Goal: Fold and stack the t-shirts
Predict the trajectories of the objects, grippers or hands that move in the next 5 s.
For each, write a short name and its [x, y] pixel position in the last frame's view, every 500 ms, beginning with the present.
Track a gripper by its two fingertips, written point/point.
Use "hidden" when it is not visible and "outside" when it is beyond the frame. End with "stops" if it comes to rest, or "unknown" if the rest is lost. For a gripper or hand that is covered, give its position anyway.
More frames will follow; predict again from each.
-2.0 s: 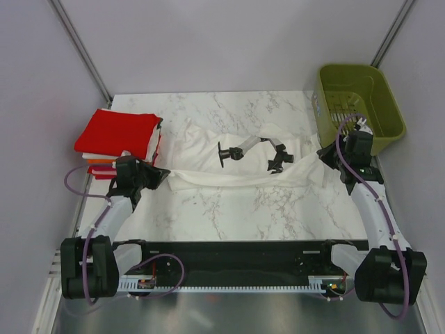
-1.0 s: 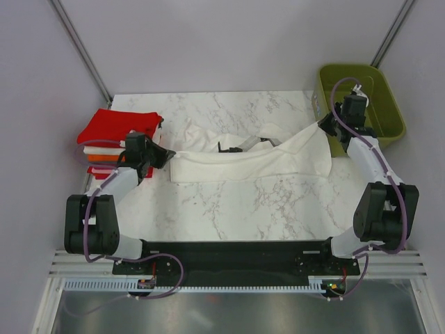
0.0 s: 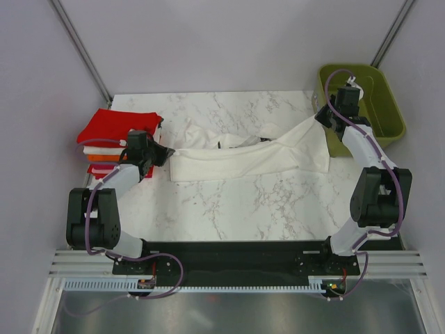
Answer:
robot's left gripper: [173, 150]/[173, 150] [173, 152]/[173, 152] [174, 150]/[177, 144] [178, 175]/[182, 167] [180, 186]/[185, 176] [183, 177]/[183, 177] [178, 177]/[178, 177] [171, 175]/[171, 175] stops
robot's right gripper: [318, 116]/[318, 116] [318, 116]/[318, 116] [310, 110]/[317, 116] [314, 147]/[321, 154] [313, 162]/[320, 172] [317, 161]/[323, 171] [311, 166]/[315, 176] [323, 168]/[324, 170] [324, 163]/[328, 173] [315, 164]/[318, 174] [321, 169]/[321, 169]

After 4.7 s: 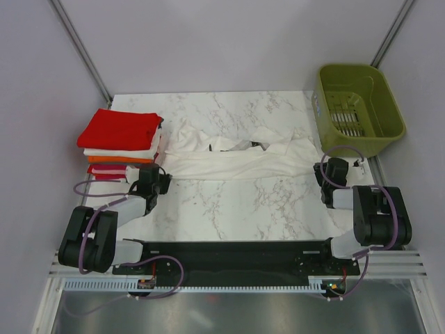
white t-shirt with robot print: [241, 155] [241, 155] [251, 144] [252, 135] [264, 156] [249, 92] [244, 96] [241, 115] [249, 119] [249, 131] [246, 147]
robot's left gripper: [170, 176]/[170, 176] [169, 175]/[169, 175] [160, 139]/[160, 139] [117, 107]/[117, 107] [140, 104]/[140, 104] [155, 66]/[155, 66] [160, 58]/[160, 58] [170, 95]/[170, 95] [174, 107]/[174, 107] [183, 126]/[183, 126] [178, 167]/[178, 167]
robot's right gripper: [317, 163]/[319, 170] [321, 169]/[321, 169] [345, 121]/[345, 121] [398, 85]/[398, 85] [383, 75]/[383, 75] [346, 42]/[346, 42] [332, 51]/[332, 51] [322, 78]/[322, 78] [321, 93]/[321, 93] [328, 123]/[328, 123] [326, 160]/[326, 160]

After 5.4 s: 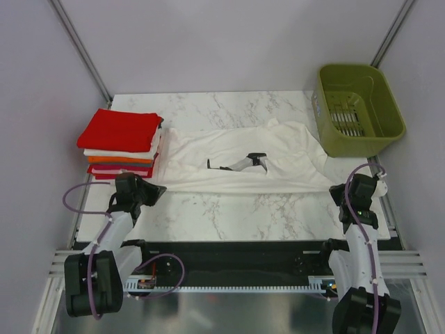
white t-shirt with robot print: [243, 159] [245, 168] stops
robot's left gripper: [164, 188]/[164, 188] [159, 194]/[163, 186] [155, 177]/[165, 166] [168, 168]/[180, 159] [169, 165]/[180, 157] [168, 164]/[179, 156] [168, 162]/[178, 154] [168, 162]/[178, 154] [167, 164]/[177, 156] [170, 166]/[176, 161] [169, 166]/[178, 161]
robot's right gripper: [332, 187]/[332, 187] [334, 189]/[339, 198] [316, 167]/[322, 172] [305, 157]/[311, 160] [304, 147]/[310, 150] [302, 146]/[311, 148] [299, 151]/[306, 152] [303, 153]/[311, 155] [306, 156]/[309, 157] stops

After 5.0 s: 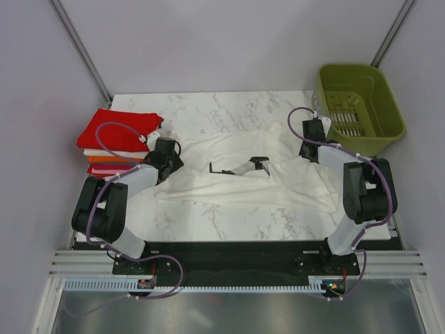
robot's left gripper: [169, 167]/[178, 162] [172, 166]/[174, 164] [169, 165]/[169, 165] [165, 166]/[165, 166] [163, 163]/[163, 163] [159, 164]/[159, 164] [154, 161]/[154, 161] [155, 162]/[155, 162] [156, 161]/[156, 161] stops
robot's right gripper: [308, 154]/[308, 154] [308, 153]/[308, 153] [311, 152]/[311, 152] [314, 150]/[314, 150] [314, 150]/[314, 150] [314, 150]/[314, 150] [314, 150]/[314, 150] [309, 146]/[317, 150] [306, 161]/[312, 164] [312, 180]/[315, 182] [323, 182]/[323, 182]

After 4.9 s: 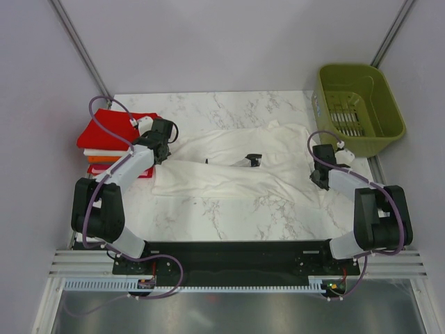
robot's left gripper: [156, 158]/[156, 158] [158, 159]/[158, 159] [159, 163]/[160, 163] [162, 158]/[173, 153] [169, 186]/[176, 183] [171, 187]/[173, 184] [167, 190]/[168, 189] [163, 198]/[167, 193] [164, 165]/[174, 157] [168, 147]/[180, 139] [171, 144]/[182, 137]
robot's right gripper: [320, 182]/[320, 182] [331, 183]/[331, 183] [334, 181]/[334, 181] [323, 177]/[323, 177] [316, 194]/[316, 194] [318, 197]/[318, 197] [328, 193]/[328, 193] [325, 174]/[325, 174] [294, 128]/[300, 131] [282, 112]/[292, 115] [284, 120]/[294, 121]

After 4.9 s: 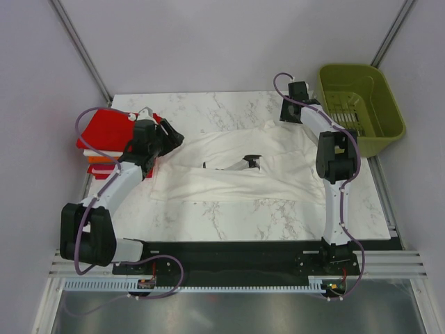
robot's left gripper: [171, 143]/[182, 137] [171, 143]/[182, 137] [171, 143]/[182, 137] [170, 141]/[181, 134] [169, 142]/[180, 135] [169, 141]/[180, 134] [171, 136]/[182, 130] [171, 134]/[183, 128] [170, 132]/[182, 126] [173, 130]/[184, 125] [172, 125]/[182, 120]
robot's right gripper: [284, 120]/[294, 121] [288, 125]/[289, 125] [302, 129]/[302, 129] [296, 115]/[306, 118] [275, 123]/[284, 124] [277, 118]/[277, 118] [261, 110]/[270, 110] [283, 106]/[293, 107] [282, 113]/[284, 113] [298, 111]/[298, 111] [304, 104]/[304, 104]

